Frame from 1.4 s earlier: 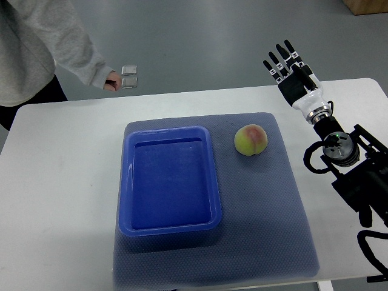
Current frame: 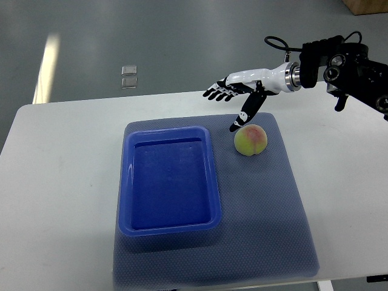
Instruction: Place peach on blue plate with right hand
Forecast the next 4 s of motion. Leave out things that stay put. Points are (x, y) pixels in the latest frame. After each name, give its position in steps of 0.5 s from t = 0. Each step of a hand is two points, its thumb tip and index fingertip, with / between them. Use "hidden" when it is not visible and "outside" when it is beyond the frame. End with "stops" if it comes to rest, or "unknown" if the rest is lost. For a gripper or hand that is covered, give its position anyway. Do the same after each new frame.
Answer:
yellow-red peach: (250, 140) (250, 141) (250, 142) (240, 118) (210, 100) (158, 157) (169, 177) stops
right black-and-white robot hand: (231, 130)/(204, 95) (240, 141)/(218, 113) (249, 152)/(232, 131) (242, 132)/(222, 111) (214, 116)/(189, 93) (160, 170)/(140, 150) (175, 177)/(159, 155) (207, 107)/(199, 78) (250, 52)/(252, 28)

